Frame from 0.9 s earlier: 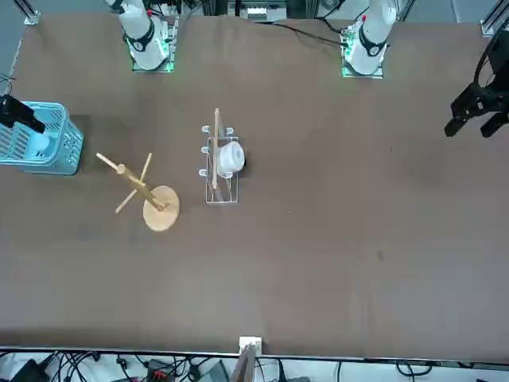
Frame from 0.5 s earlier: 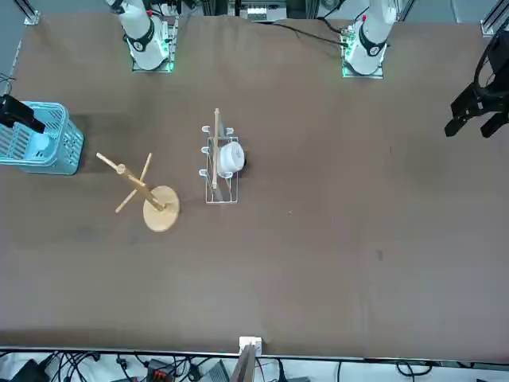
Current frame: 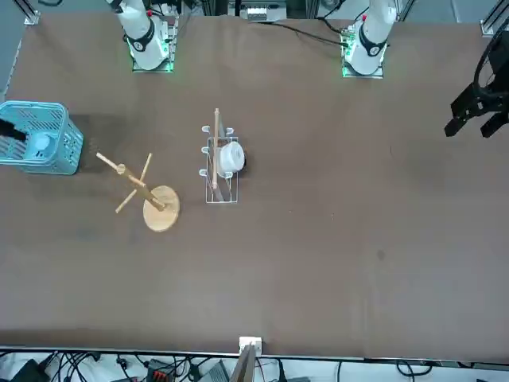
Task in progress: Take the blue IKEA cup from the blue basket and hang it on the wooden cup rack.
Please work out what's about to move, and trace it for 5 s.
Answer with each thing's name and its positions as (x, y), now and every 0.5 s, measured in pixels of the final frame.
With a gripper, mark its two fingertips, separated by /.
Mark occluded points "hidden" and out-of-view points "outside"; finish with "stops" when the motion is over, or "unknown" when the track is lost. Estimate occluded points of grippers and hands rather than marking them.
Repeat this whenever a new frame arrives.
light blue cup: (41, 146) (41, 146) (41, 146) (41, 146) (41, 146) (41, 146) (41, 146) (41, 146) (39, 143) (27, 134) (21, 128)
left gripper: (25, 136)/(22, 141) (29, 142)/(25, 146) (42, 143)/(28, 147) (53, 145)/(31, 148) (54, 145)/(33, 148) (54, 144)/(33, 148) (55, 142)/(35, 146) (55, 141)/(35, 146) (53, 142)/(31, 146) (34, 126)/(13, 138) (20, 113)/(3, 132)

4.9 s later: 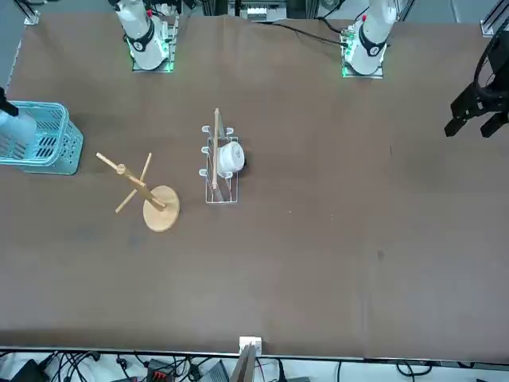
light blue cup: (17, 126) (33, 135) (63, 148) (84, 158) (79, 158) (78, 156) (82, 155) (89, 162) (100, 161) (112, 158) (110, 165)
left gripper: (17, 112)/(0, 131) (32, 116)/(12, 138) (60, 128)/(44, 154) (79, 138)/(67, 166) (74, 138)/(62, 166) (73, 135)/(62, 164) (77, 135)/(66, 165) (84, 142)/(74, 172) (88, 145)/(77, 176) (91, 146)/(80, 178) (76, 144)/(60, 174)

